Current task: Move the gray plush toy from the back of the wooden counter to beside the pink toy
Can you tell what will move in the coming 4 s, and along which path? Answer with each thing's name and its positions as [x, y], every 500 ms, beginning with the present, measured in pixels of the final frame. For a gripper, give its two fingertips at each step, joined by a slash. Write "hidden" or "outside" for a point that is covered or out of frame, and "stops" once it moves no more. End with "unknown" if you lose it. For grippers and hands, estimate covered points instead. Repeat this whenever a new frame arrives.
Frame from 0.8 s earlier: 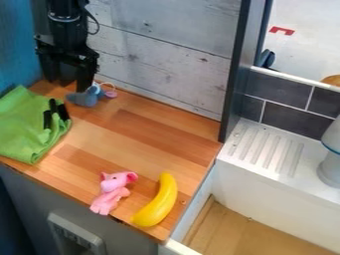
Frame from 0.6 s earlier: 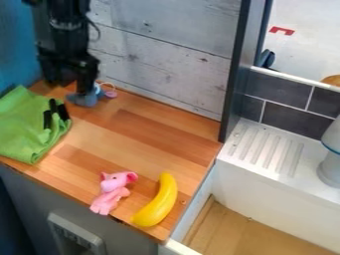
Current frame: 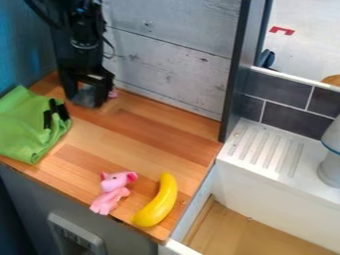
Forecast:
gray plush mouse: [89, 96] [95, 93] [88, 83] [82, 72] [76, 92] [72, 119] [76, 145] [84, 156] [88, 158]
black robot gripper: [70, 99]/[98, 106] [80, 101]/[105, 108] [75, 96]/[93, 101] [71, 91]/[81, 95] [59, 110]/[69, 113] [51, 137]/[61, 138] [57, 168]/[67, 170] [61, 176]/[74, 179] [45, 128]/[75, 135]

